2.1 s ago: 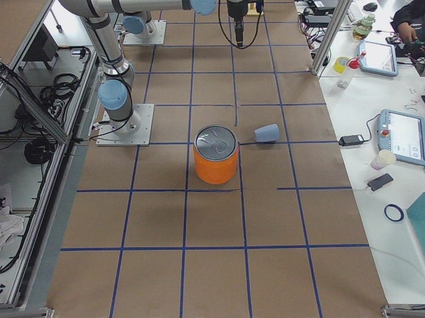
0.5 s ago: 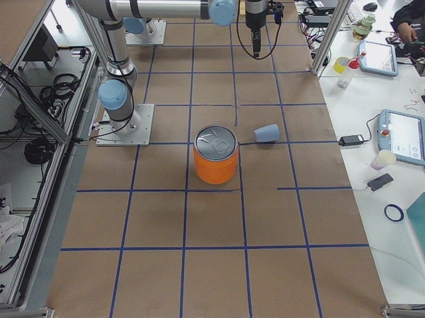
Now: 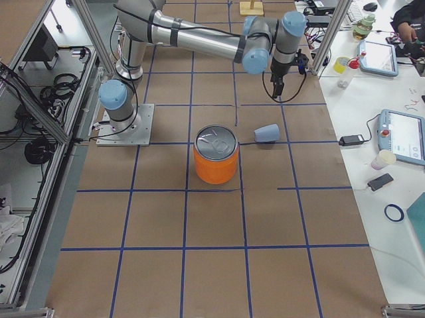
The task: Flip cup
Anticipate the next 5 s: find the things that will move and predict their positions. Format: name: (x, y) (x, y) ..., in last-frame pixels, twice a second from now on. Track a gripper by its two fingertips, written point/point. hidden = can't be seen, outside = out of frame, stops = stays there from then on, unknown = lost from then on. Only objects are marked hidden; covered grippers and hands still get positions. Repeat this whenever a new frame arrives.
light blue cup: (267, 134) (267, 134) (267, 128) (266, 120) (261, 99) (255, 73) (250, 60) (246, 58) stops
robot's right gripper: (272, 85)/(274, 100) (269, 117)/(273, 132) (264, 127)/(269, 141) (264, 122)/(268, 134) (257, 82)/(266, 91) (249, 63)/(261, 66) (240, 59)/(252, 57) (234, 60)/(248, 58) (236, 49)/(252, 48) (233, 48)/(251, 52) (229, 36)/(239, 47)

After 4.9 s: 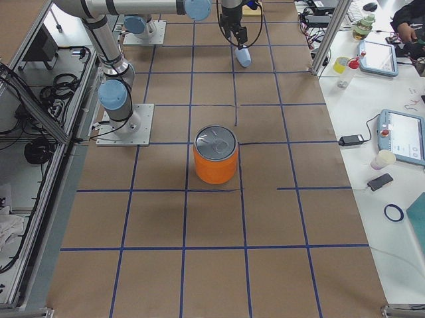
light blue cup: (243, 56) (243, 56) (242, 56) (242, 56) (242, 56) (242, 56) (242, 56) (244, 55) (248, 49) (254, 40) (256, 33)
robot's left gripper: outside (238, 11)/(242, 11) (240, 30)/(245, 28) (240, 41)/(246, 37) (240, 47)/(246, 43) (238, 52)/(244, 49) (242, 52)/(247, 50) (246, 50)/(247, 50) (253, 42)/(254, 42) (258, 35)/(258, 35) (257, 28)/(258, 28)
robot's right gripper: (229, 39)/(240, 49) (228, 29)/(229, 43) (228, 33)/(227, 46) (228, 35)/(227, 48) (228, 34)/(227, 48) (227, 35)/(226, 48) (227, 34)/(226, 48) stops

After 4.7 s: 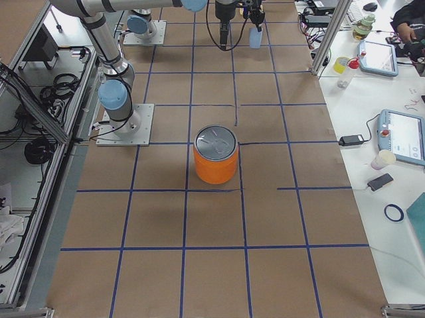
light blue cup: (256, 38) (256, 31) (256, 24) (256, 22) (255, 24) stops
robot's left gripper: (258, 33)/(259, 33) (257, 25)/(257, 26) (257, 22)/(257, 23) (258, 23)/(258, 23) (259, 25)/(259, 25) (257, 25)/(258, 27) (256, 19)/(257, 28) (248, 8)/(248, 16) outside/(235, 1) outside outside

